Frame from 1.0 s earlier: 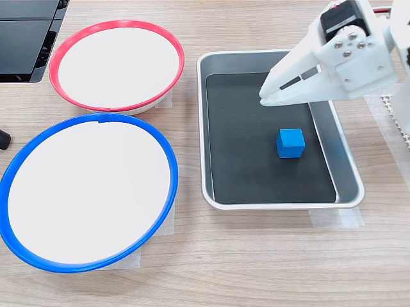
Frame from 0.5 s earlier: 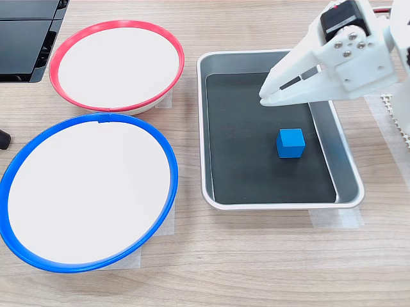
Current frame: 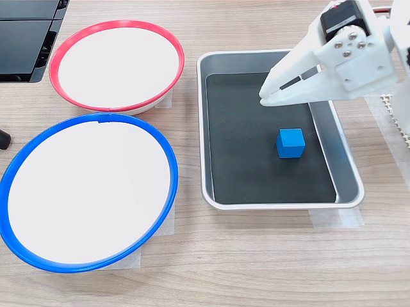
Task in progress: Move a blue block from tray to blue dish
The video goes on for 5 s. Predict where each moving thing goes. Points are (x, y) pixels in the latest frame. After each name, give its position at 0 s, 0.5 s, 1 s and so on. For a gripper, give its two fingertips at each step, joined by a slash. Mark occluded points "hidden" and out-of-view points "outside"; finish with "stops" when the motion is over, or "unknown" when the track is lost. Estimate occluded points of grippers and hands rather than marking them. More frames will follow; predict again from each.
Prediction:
blue block: (290, 143) (290, 143) (290, 143) (290, 143) (290, 143) (293, 142) (275, 135) (140, 128) (59, 138) (88, 188) (78, 199)
white robot gripper: (260, 96)/(261, 103) (228, 59)/(231, 67) (181, 65)/(192, 56) (276, 117)/(271, 83) (303, 159)/(294, 122) (297, 165)/(292, 133) (271, 148)/(275, 125) (120, 129)/(153, 120) (42, 123)/(78, 147) (83, 145)/(117, 165) (147, 47)/(153, 59)

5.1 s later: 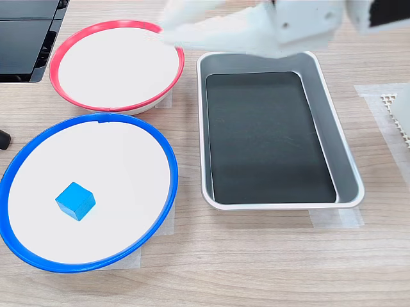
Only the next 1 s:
white robot gripper: (160, 27)/(160, 38) (239, 84)/(239, 92) (260, 100)/(261, 108)

